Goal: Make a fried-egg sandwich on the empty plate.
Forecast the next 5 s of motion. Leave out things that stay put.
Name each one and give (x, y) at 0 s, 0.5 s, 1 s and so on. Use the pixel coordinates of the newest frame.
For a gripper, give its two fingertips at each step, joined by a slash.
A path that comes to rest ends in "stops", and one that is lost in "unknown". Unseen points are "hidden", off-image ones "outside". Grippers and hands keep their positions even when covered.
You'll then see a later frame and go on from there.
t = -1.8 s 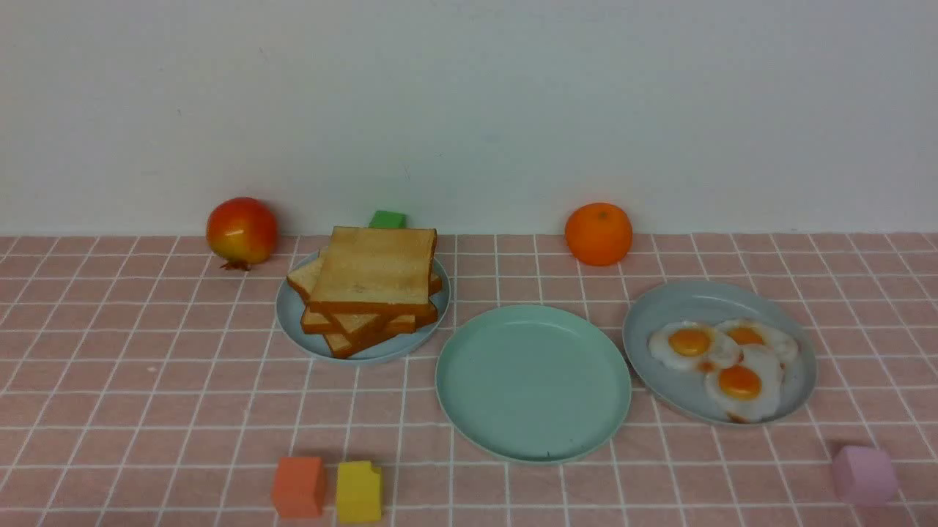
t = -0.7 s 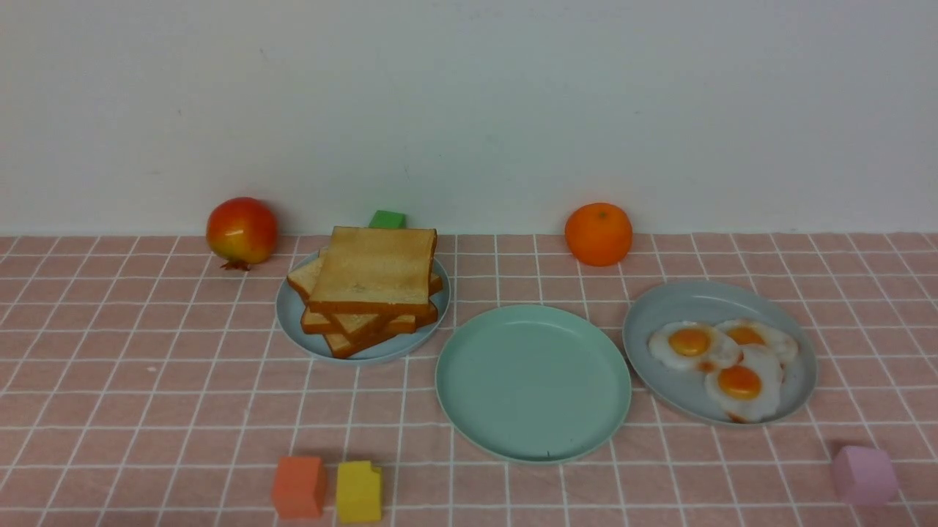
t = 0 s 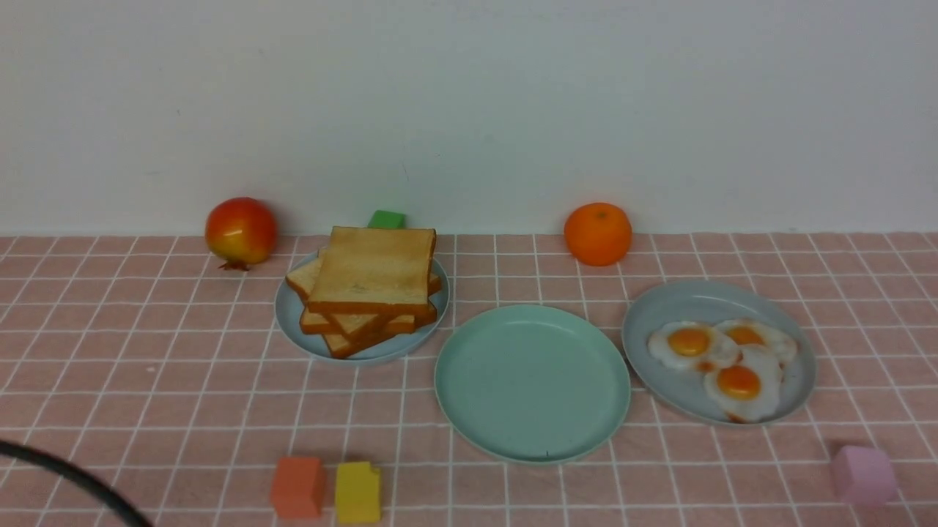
toast slice: (374, 269) (374, 269) (374, 269) (374, 269) (374, 269) (374, 266) (405, 246) (469, 250) (511, 321) (541, 378) (538, 379)
robot's left gripper: outside (317, 410)/(318, 411) (336, 296)/(336, 297) (356, 289)/(369, 315) (348, 278)/(361, 312) (354, 284)/(362, 308) (360, 266)/(364, 277) (518, 345)/(521, 357) (532, 401)/(535, 411) (527, 385)/(536, 418) (518, 270)/(536, 291)

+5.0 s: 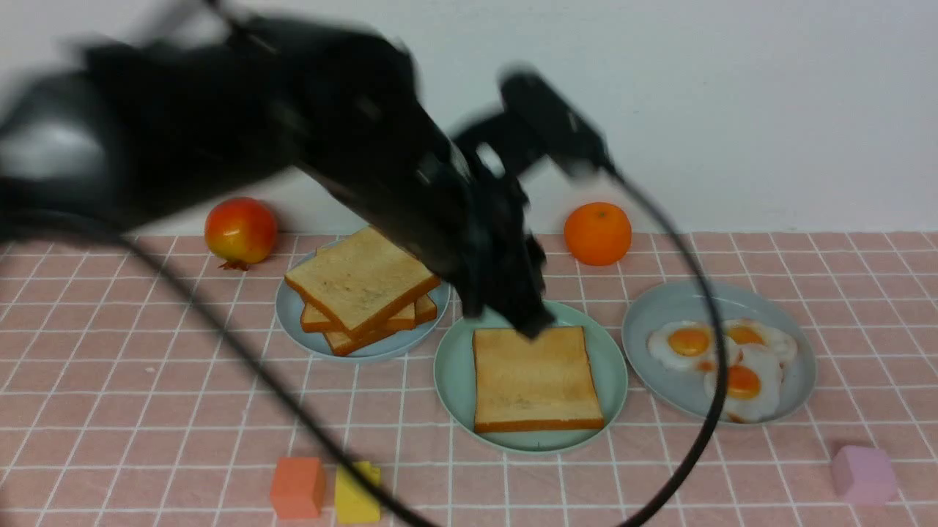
robot's left gripper: (518, 270)/(536, 291) (323, 430)/(325, 432) outside outside outside outside outside outside outside outside outside
robot's right gripper: outside (936, 440)/outside (736, 372)/(744, 362) (694, 380)/(715, 328) (692, 380)/(700, 327) (689, 358)/(691, 343) (689, 316)/(692, 304) (541, 372)/(546, 356) (511, 362)/(513, 348) (520, 382)/(523, 364) (539, 409)/(552, 344)

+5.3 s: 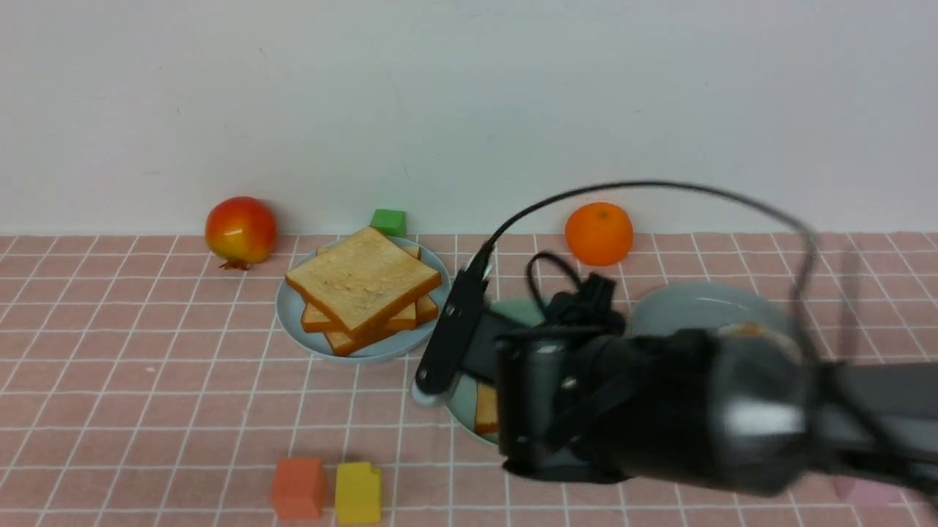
toast slice: (363, 283) (363, 283) (363, 283) (363, 283) (363, 283) (420, 291) (515, 305) (551, 346) (546, 361) (543, 364) (539, 369)
robot's left gripper: outside (328, 460)/(329, 461) (385, 306)/(386, 307) (387, 271)/(418, 293) (381, 288)/(403, 309) (393, 298)/(396, 301) (491, 279)/(493, 283) (560, 381)/(561, 386) (550, 394)/(551, 399) (548, 397)/(549, 402) (548, 399)/(549, 412)
robot's right gripper: (546, 401)/(571, 334) (803, 373)/(804, 373) (894, 425)/(895, 423) (895, 446)/(896, 443) (895, 445)/(897, 441) (894, 446)/(898, 440) outside outside outside outside outside

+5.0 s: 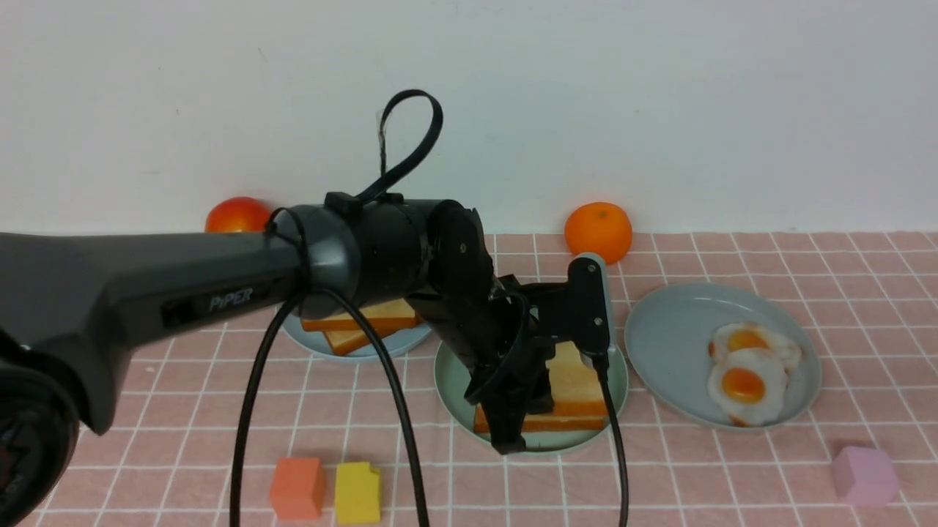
robot's left gripper: (548, 400)/(549, 411) (550, 360)/(556, 409) (613, 149)/(614, 150) (421, 173)/(422, 174) (131, 495)/(132, 497) outside outside outside outside outside (26, 422)/(27, 423)

